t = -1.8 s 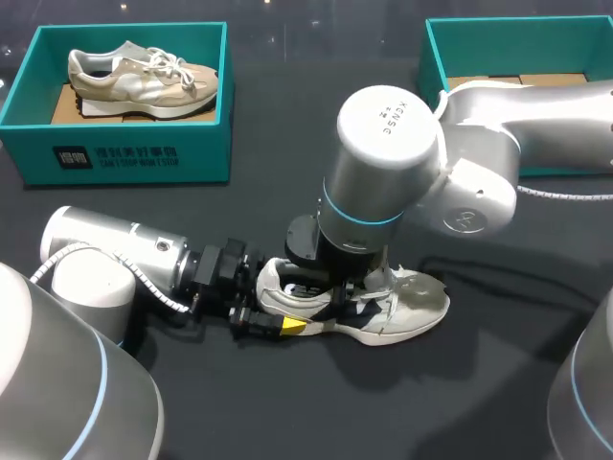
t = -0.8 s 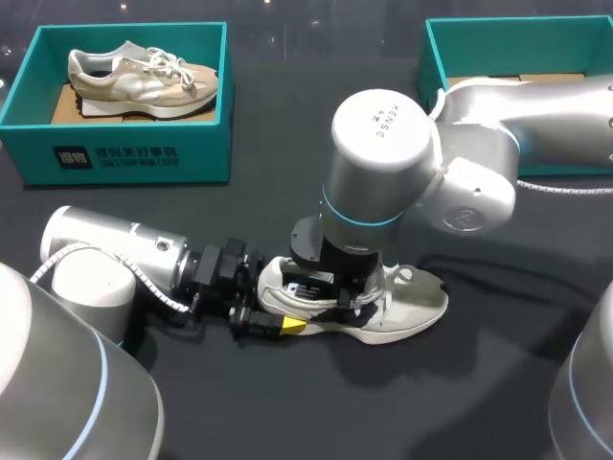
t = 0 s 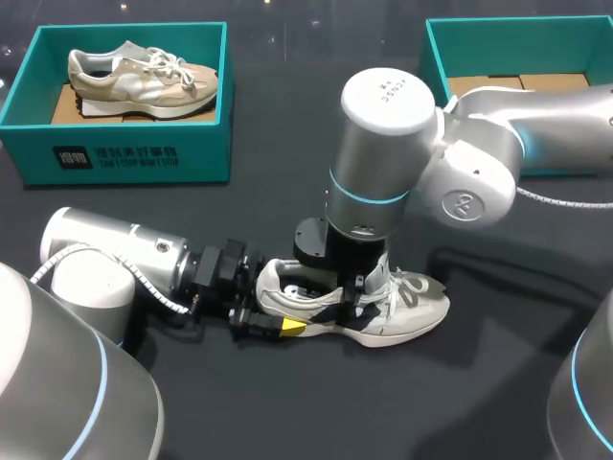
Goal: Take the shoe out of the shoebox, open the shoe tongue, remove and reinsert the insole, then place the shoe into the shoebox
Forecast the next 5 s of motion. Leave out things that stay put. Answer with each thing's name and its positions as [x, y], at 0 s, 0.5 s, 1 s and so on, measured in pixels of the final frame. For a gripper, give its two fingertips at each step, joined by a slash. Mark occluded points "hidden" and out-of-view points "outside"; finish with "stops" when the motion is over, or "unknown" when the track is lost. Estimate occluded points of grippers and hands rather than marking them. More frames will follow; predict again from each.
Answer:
black and blue insole: [354, 303] [354, 301] [353, 296] [350, 292] [346, 291] [342, 290] [338, 289] [334, 287] stops
robot's right gripper: [342, 305]/[342, 303] [344, 299]/[344, 297] [354, 289]/[354, 287] [343, 279]/[342, 277] [347, 276]/[346, 274] [346, 279]/[345, 277] [323, 276]/[322, 274] [324, 285]/[314, 260] [325, 287]/[317, 246] [314, 288]/[309, 245] [310, 285]/[312, 256]

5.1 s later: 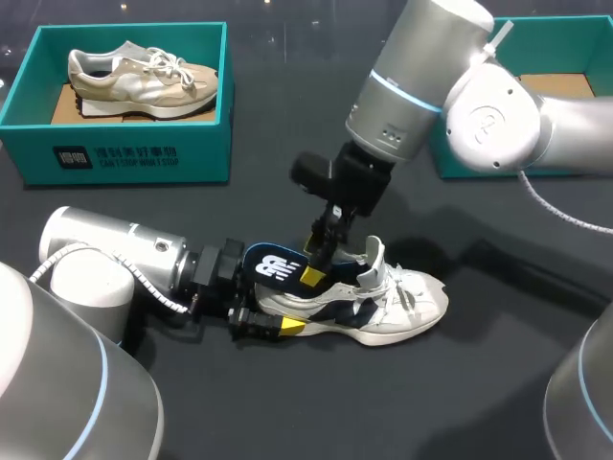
black and blue insole: [332, 287] [332, 287] [332, 287] [323, 280] [310, 273] [301, 258] [297, 239] [298, 219] [319, 198] [340, 177] [360, 159]
robot's right gripper: [306, 285]/[309, 258] [300, 285]/[302, 270] [305, 289]/[305, 278] [299, 283]/[299, 281] [284, 274]/[283, 272] [260, 252]/[260, 251] [261, 248]/[260, 246] [278, 213]/[278, 212] [286, 169]/[286, 168] [317, 161]/[317, 160] [341, 137]/[342, 137]

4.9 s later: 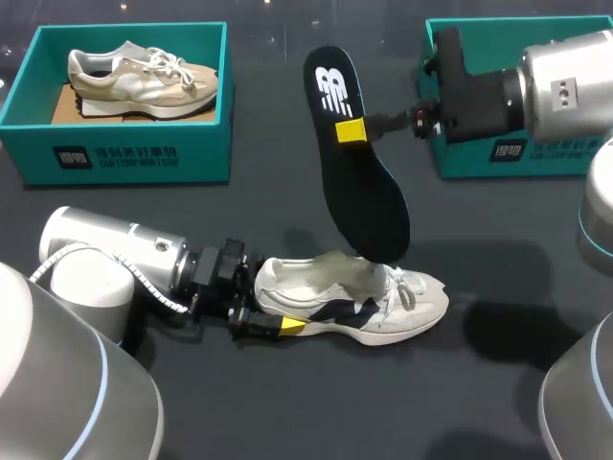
black and blue insole: [357, 160] [371, 156] [379, 153] [391, 156] [400, 158] stops
robot's left gripper: [311, 285]/[304, 325] [311, 285]/[304, 325] [311, 285]/[304, 325] [311, 285]/[304, 325] [311, 285]/[304, 325] [306, 283]/[299, 326] [284, 284]/[276, 329] [279, 279]/[270, 325] [257, 271]/[254, 317] [262, 264]/[256, 310] [268, 255]/[262, 303]
robot's right gripper: [336, 134]/[337, 134] [350, 134]/[350, 133] [361, 128]/[361, 127] [375, 138]/[375, 136] [386, 137]/[386, 136] stops

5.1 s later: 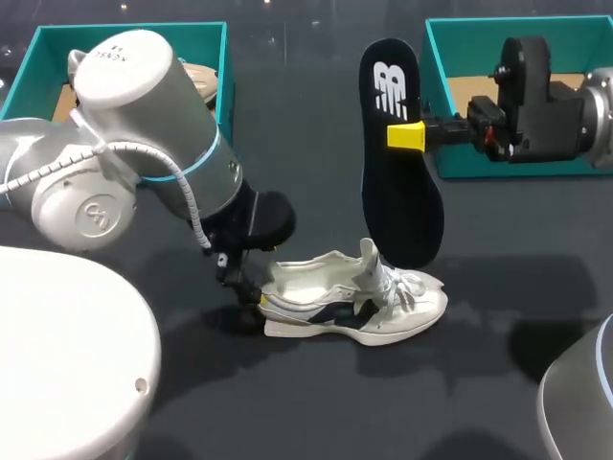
white and navy sneaker: [350, 301] [350, 301] [350, 301] [350, 301] [350, 301] [350, 301] [350, 302] [335, 295] [324, 290] [315, 285] [305, 281]
robot's left gripper: [268, 254]/[262, 302] [277, 251]/[271, 298] [303, 239]/[298, 286] [322, 244]/[321, 280] [326, 253]/[326, 286] [328, 266]/[328, 291] [329, 282]/[329, 283] [323, 271]/[322, 273] [315, 258]/[313, 259] [306, 242]/[304, 243] [314, 250]/[312, 250]

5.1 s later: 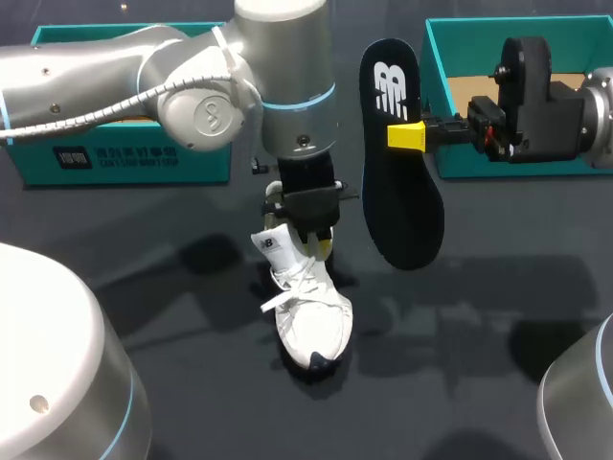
white and navy sneaker: [304, 280] [317, 289] [323, 295] stops
black and blue insole: [400, 158] [400, 158] [400, 158] [400, 158] [400, 158] [400, 158] [400, 158] [405, 153] [409, 149] [411, 146] [405, 137]
robot's left gripper: [318, 253]/[316, 253] [332, 266]/[330, 266] [346, 273]/[343, 273] [383, 237]/[342, 245] [373, 203]/[322, 224] [387, 150]/[345, 186] [373, 134]/[344, 176] [359, 119]/[344, 163] [350, 119]/[339, 165] [352, 113]/[345, 159] [372, 113]/[365, 160]
robot's right gripper: [386, 137]/[386, 136] [386, 137]/[386, 136] [386, 137]/[386, 136] [386, 137]/[386, 136] [386, 137]/[386, 136] [386, 137]/[386, 136] [386, 137]/[386, 136] [402, 124]/[401, 124] [395, 116]/[395, 116] [398, 107]/[398, 109] [395, 97]/[395, 100]

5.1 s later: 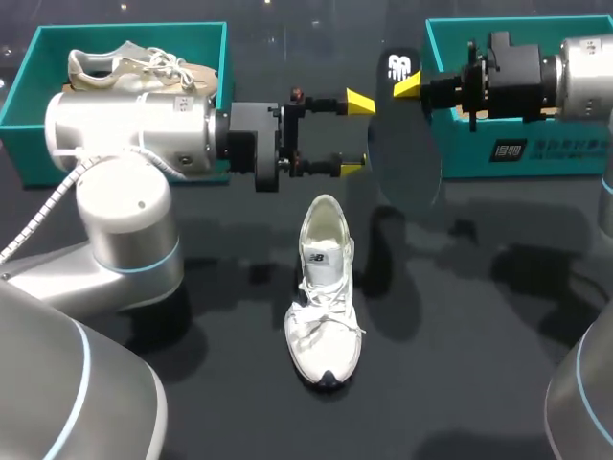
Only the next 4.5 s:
black and blue insole: [403, 135] [399, 132] [394, 130] [393, 130] [384, 134] [363, 143] [344, 142] [327, 130] [321, 117] [315, 111]
robot's left gripper: [373, 112]/[366, 160] [383, 107]/[377, 152] [392, 118]/[387, 140] [393, 124]/[390, 137] [393, 131]/[393, 133] [367, 134]/[366, 137] [341, 142]/[340, 145] [324, 127]/[323, 131] [324, 121]/[324, 124] [312, 112]/[311, 115]
robot's right gripper: [393, 94]/[394, 96] [389, 96]/[389, 99] [382, 93]/[382, 96] [380, 94]/[380, 97] [380, 92]/[381, 100] [401, 80]/[400, 122] stops

